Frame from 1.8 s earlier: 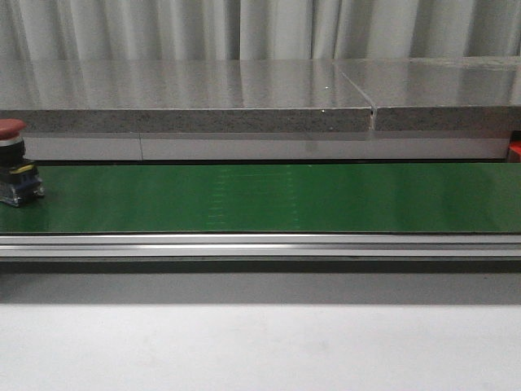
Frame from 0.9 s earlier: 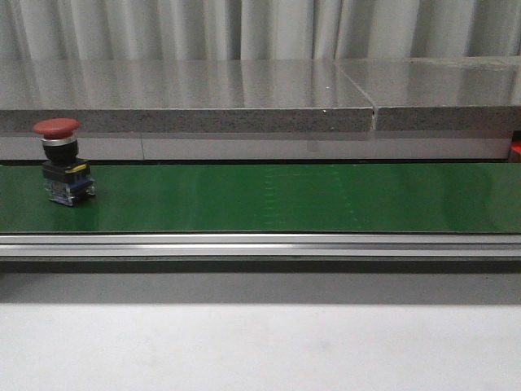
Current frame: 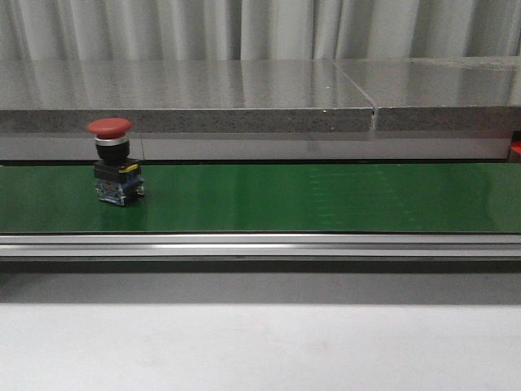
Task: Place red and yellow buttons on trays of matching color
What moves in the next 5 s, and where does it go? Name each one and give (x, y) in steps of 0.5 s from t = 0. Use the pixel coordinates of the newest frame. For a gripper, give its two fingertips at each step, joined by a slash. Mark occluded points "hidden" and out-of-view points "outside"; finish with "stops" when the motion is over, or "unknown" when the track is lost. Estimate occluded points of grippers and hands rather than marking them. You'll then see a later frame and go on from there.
red push button: (116, 161) (144, 161) (171, 161) (200, 161) (231, 161) (259, 161) (289, 161) (319, 161) (350, 160) (382, 160) hidden
yellow push button: hidden hidden hidden hidden hidden (3, 178) (19, 172) (38, 166) (64, 163) (94, 163) (123, 163)
robot's right gripper: outside outside outside outside outside outside outside outside outside outside (489, 132)/outside

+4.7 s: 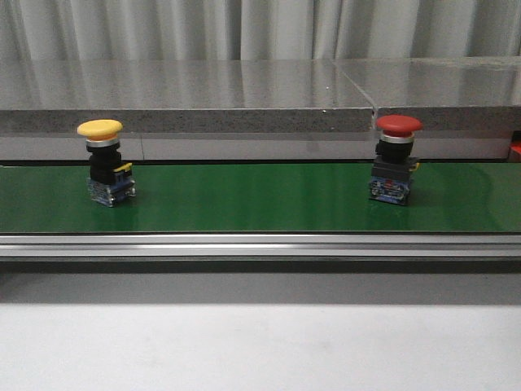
yellow push button: (106, 163) (134, 163) (163, 162) (191, 162) (223, 162) (254, 162) (282, 161) (308, 161) (335, 161) (366, 160) (396, 160)
robot's right gripper: outside (456, 142)/(516, 141) (447, 148)/(477, 148) outside outside outside outside outside outside outside (457, 118)/(500, 110)

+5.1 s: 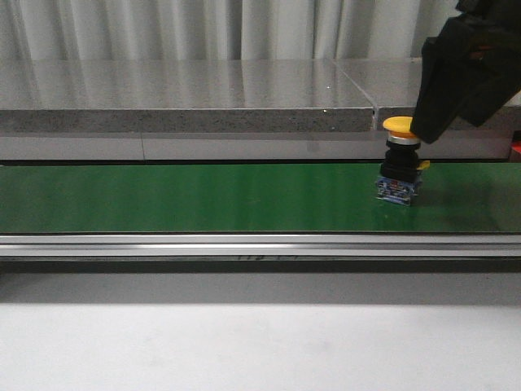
yellow push button: (401, 160) (434, 152) (477, 119) hidden hidden hidden hidden hidden hidden hidden hidden
robot's right gripper: (445, 130)/(487, 122) (425, 156)/(450, 149) (482, 106)/(510, 103) outside outside outside outside outside outside outside outside

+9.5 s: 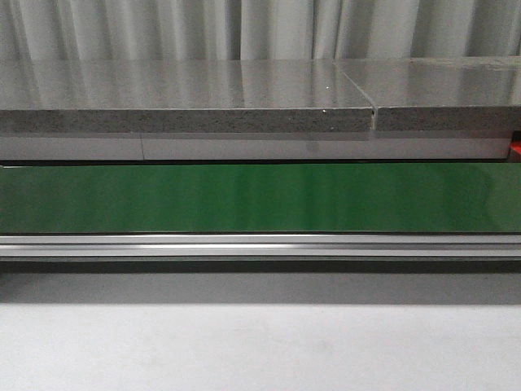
red push button: hidden hidden hidden hidden hidden hidden (1, 176) (5, 164) (21, 159) (45, 159) (75, 158)

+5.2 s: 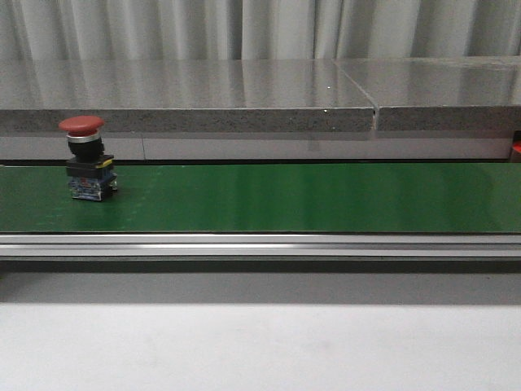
red push button: (88, 158) (116, 158) (144, 158) (171, 158) (199, 158) (229, 158) (257, 157) (285, 157) (314, 157) (343, 157) (373, 156)
yellow push button: hidden hidden hidden hidden hidden hidden hidden (13, 164) (36, 163) (63, 163) (92, 163)

